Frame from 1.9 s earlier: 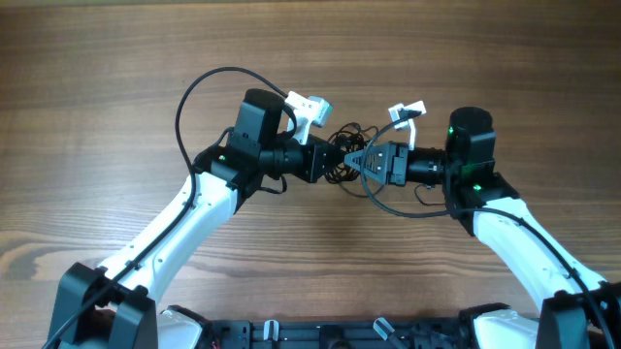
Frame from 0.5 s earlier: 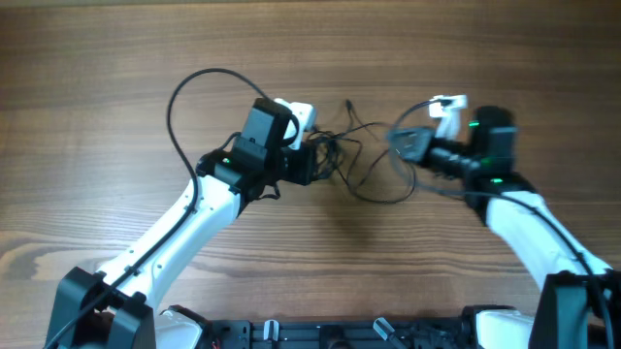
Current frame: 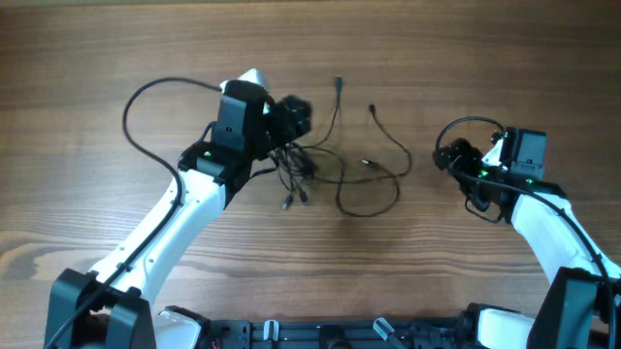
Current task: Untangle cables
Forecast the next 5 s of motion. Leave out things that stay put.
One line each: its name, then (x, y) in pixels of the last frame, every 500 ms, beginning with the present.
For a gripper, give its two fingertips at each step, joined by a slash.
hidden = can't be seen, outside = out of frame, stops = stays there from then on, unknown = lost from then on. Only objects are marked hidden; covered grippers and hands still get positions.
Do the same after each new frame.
thin black cable: (335, 169) (335, 173) (335, 174) (333, 174) (330, 174) (330, 174) (329, 163) (328, 152) (325, 142) (315, 136) (304, 129)
thick black cable: (302, 155) (300, 162) (299, 165) (295, 165) (292, 165) (292, 165) (299, 156) (307, 147) (310, 140) (301, 137) (291, 133)
thin black cable with small plugs: (349, 179) (348, 181) (347, 181) (346, 181) (344, 181) (344, 181) (344, 174) (344, 166) (342, 158) (330, 148) (318, 139)
robot's left gripper: (277, 123)/(303, 109) (294, 147)/(326, 132) (289, 147)/(321, 134) (274, 160)/(298, 150) (269, 159)/(289, 156) (266, 163)/(281, 161) (272, 171)/(272, 171) (300, 115)/(300, 115) (324, 105)/(324, 105) (274, 63)/(274, 63) (265, 59)/(265, 59)
robot's right gripper: (436, 155)/(462, 184) (413, 146)/(437, 162) (410, 150)/(433, 167) (410, 154)/(432, 172) (410, 155)/(432, 173) (410, 157)/(431, 174) (410, 158)/(431, 175) (343, 149)/(356, 149) (354, 130)/(354, 130) (409, 125)/(426, 135) (331, 139)/(348, 140)

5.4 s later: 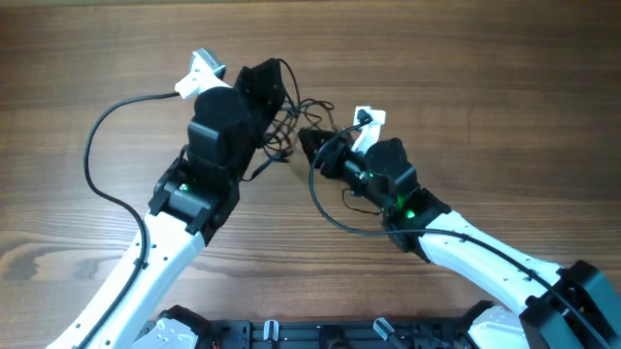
thin black cable: (296, 124) (306, 138) (317, 153) (327, 167) (326, 170) (325, 173) (325, 173) (325, 173) (316, 163) (310, 157) (309, 158)
thick black cable: (283, 131) (299, 147) (316, 163) (332, 179) (331, 184) (330, 186) (330, 186) (330, 186) (318, 176) (310, 169) (309, 170)
thin black cable with small plugs: (309, 131) (322, 136) (336, 142) (349, 147) (348, 154) (347, 158) (347, 158) (347, 158) (342, 153) (338, 150) (338, 150)
robot's left gripper: (275, 62)/(275, 62) (292, 67)/(292, 67) (182, 47)/(182, 47) (208, 88)/(224, 68) (274, 145)/(289, 132) (293, 185)/(305, 178) (300, 188)/(312, 182) (304, 185)/(306, 184) (304, 131)/(304, 131) stops
robot's right gripper: (302, 130)/(315, 135) (301, 121)/(315, 127) (439, 145)/(440, 145) (380, 139)/(406, 161) (370, 136)/(393, 144) (369, 143)/(393, 152) (369, 144)/(393, 153) (369, 146)/(393, 157) (336, 175)/(352, 181) (324, 159)/(336, 168) (315, 158)/(318, 159)

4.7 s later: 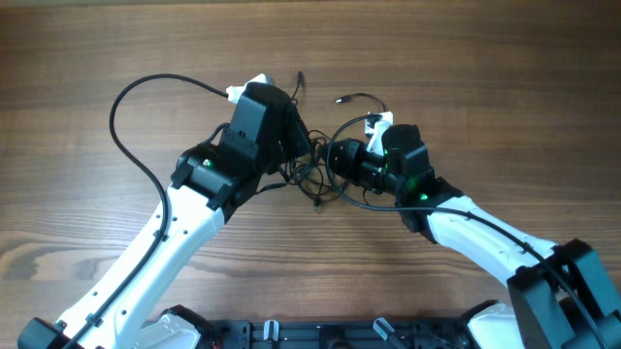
thin black cable: (310, 157) (308, 159) (233, 151) (230, 162) (300, 179) (286, 175) (286, 175) (288, 175) (317, 158) (315, 131) (297, 131)
thick black cable: (310, 169) (309, 172) (300, 163) (263, 163) (276, 167) (272, 167) (272, 167) (275, 165) (349, 170) (349, 174) (347, 169)
thin black cable with small plugs: (338, 150) (338, 150) (349, 172) (301, 190) (303, 191) (305, 188) (305, 188) (305, 188) (352, 192) (359, 199) (369, 184)
robot's left gripper: (300, 127)/(300, 127) (290, 114)/(290, 114) (137, 85)/(137, 85) (191, 85)/(191, 85) (292, 137)/(336, 133) (246, 156)/(258, 136) (252, 157)/(258, 148) (264, 138)/(264, 138) (316, 93)/(316, 93) (277, 57)/(277, 57) (89, 31)/(89, 31)
robot's right gripper: (320, 149)/(327, 154) (320, 166)/(320, 166) (470, 174)/(470, 174) (489, 168)/(499, 184) (419, 160)/(441, 174) (403, 157)/(426, 168) (403, 157)/(427, 168) (403, 158)/(427, 169) (339, 137)/(357, 137) (353, 164)/(367, 174) (476, 153)/(490, 182)

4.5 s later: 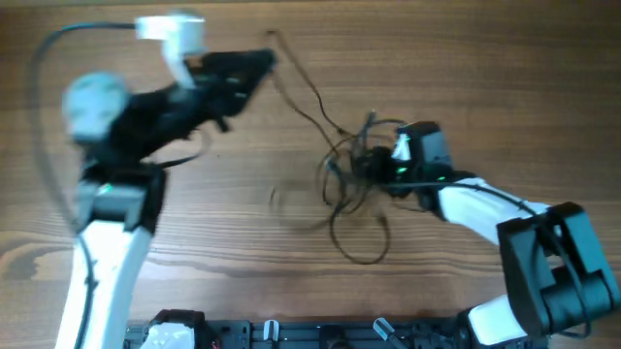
thin black cable: (315, 131) (297, 131) (278, 131) (258, 129) (235, 124) (230, 123) (232, 121) (246, 117) (229, 105) (152, 88) (84, 79)
thick black cable: (349, 174) (347, 169) (346, 163) (344, 159) (344, 159) (344, 159) (344, 157) (346, 156) (373, 159) (410, 165) (412, 167)
thin black cable with small plugs: (359, 199) (369, 184) (380, 169) (386, 160) (386, 160) (387, 160) (390, 158) (400, 158) (420, 167) (455, 186) (451, 198)
robot's left gripper: (277, 57)/(277, 57) (89, 31)/(89, 31) (97, 125)/(104, 94) (293, 119)/(314, 81) (349, 142)/(357, 116) (342, 142)/(347, 126) (337, 113)/(337, 113) (354, 124)/(354, 124) (293, 43)/(293, 43) (117, 13)/(117, 13) outside
robot's right gripper: (353, 164)/(367, 174) (476, 153)/(490, 182) (395, 157)/(421, 171) (398, 154)/(423, 172) (398, 153)/(422, 174) (397, 154)/(420, 175) (391, 130)/(406, 144) (368, 111)/(376, 130) (478, 131)/(478, 131) (506, 160)/(518, 176) (476, 160)/(503, 192)

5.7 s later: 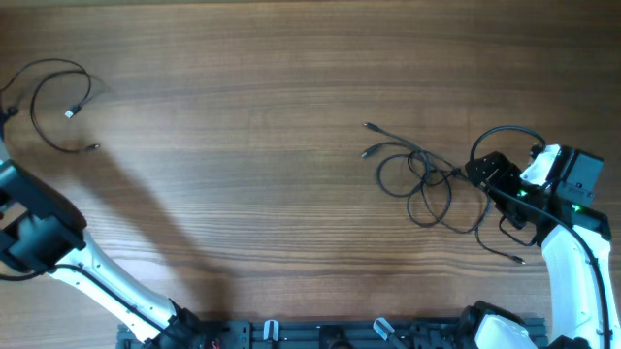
thick black cable: (412, 167) (412, 167) (412, 167) (411, 166) (408, 167) (380, 154) (317, 114) (317, 114) (315, 104) (311, 75) (296, 63)
thin black cable with small plugs: (450, 201) (450, 201) (450, 201) (448, 204) (443, 212) (405, 197) (320, 138) stops
robot's left gripper: outside (61, 139)/(66, 94) (249, 89)/(282, 66) (287, 101)/(322, 81) (297, 106)/(329, 89) (267, 80)/(300, 67) (247, 76)/(289, 63) (281, 139)/(304, 132) (313, 145)/(313, 144) (307, 1)/(307, 1) outside
robot's right gripper: (468, 165)/(496, 195) (466, 169)/(494, 199) (437, 155)/(451, 164) (422, 202)/(439, 208) (411, 198)/(421, 204) (380, 114)/(380, 114) (387, 130)/(411, 145) (389, 139)/(418, 157) (388, 145)/(417, 165) (346, 141)/(376, 149) (304, 103)/(335, 83)

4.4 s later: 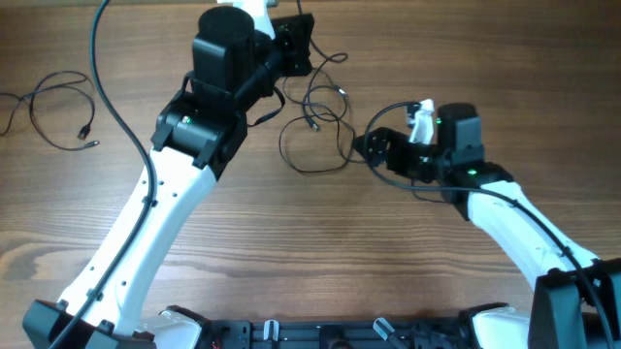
thick black cable: (314, 78) (299, 65) (283, 53) (233, 70) (201, 117) (224, 142) (240, 158) (257, 177) (247, 176) (224, 162) (194, 134)
robot's left gripper: (310, 18)/(310, 18) outside outside (142, 48)/(142, 48) (143, 120)/(145, 117) (160, 116)/(173, 92) (166, 119)/(183, 88) (218, 135)/(253, 104) (242, 219)/(253, 177) (250, 210)/(251, 206) (178, 126)/(178, 126)
robot's right gripper: (355, 142)/(382, 154) (309, 103)/(341, 80) (282, 89)/(282, 89) (269, 9)/(270, 9) (179, 88)/(187, 86) (295, 128)/(334, 132) (293, 155)/(322, 117) (383, 106)/(429, 103) (396, 103)/(441, 108) (390, 50)/(433, 55) (389, 45)/(432, 49)

